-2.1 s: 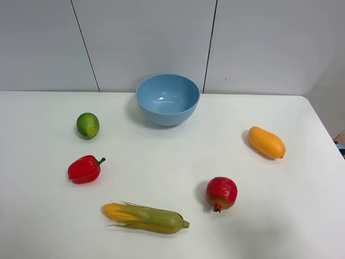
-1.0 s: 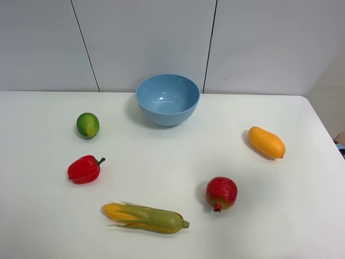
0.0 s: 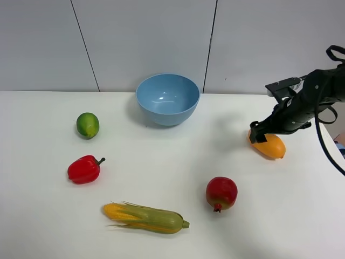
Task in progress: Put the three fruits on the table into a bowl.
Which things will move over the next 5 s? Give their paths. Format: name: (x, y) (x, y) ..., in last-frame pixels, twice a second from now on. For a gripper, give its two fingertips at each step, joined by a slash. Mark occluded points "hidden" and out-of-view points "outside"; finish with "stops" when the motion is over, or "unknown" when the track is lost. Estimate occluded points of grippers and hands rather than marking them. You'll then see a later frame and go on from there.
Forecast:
orange mango: (267, 142) (267, 141) (260, 94) (199, 70) (173, 103) (170, 107) (167, 103) stops
right gripper: (261, 141)/(252, 137) (251, 149)/(259, 134) (248, 97)/(253, 86) (191, 71)/(192, 62) (164, 80)/(159, 78) (164, 68)/(151, 72) (180, 97)/(165, 103) (204, 159)/(192, 157) (217, 198)/(208, 191) (214, 201)/(211, 190) (210, 196)/(215, 183)

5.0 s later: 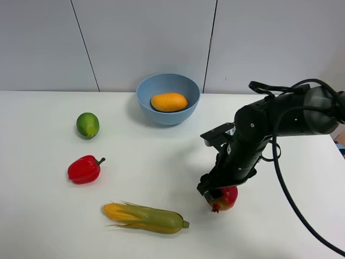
red pomegranate: (222, 194) (200, 150) (178, 107) (170, 98) (171, 110) stops
right gripper: (211, 200)/(217, 187) (190, 155)/(196, 144) (170, 110)/(174, 100) (162, 70)/(161, 64) (162, 39)/(153, 37) outside outside outside outside outside outside

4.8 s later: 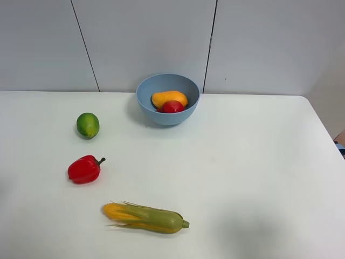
green lime: (88, 125) (88, 125) (88, 125) (88, 126) (89, 124) (121, 78) (161, 84) (183, 96) (187, 97) stops
left gripper: outside (73, 110)/(84, 108) (81, 116)/(91, 115) (92, 128)/(101, 128) (93, 126)/(101, 125) (125, 78)/(135, 79) (166, 85)/(175, 86) (184, 78)/(193, 77) outside outside outside

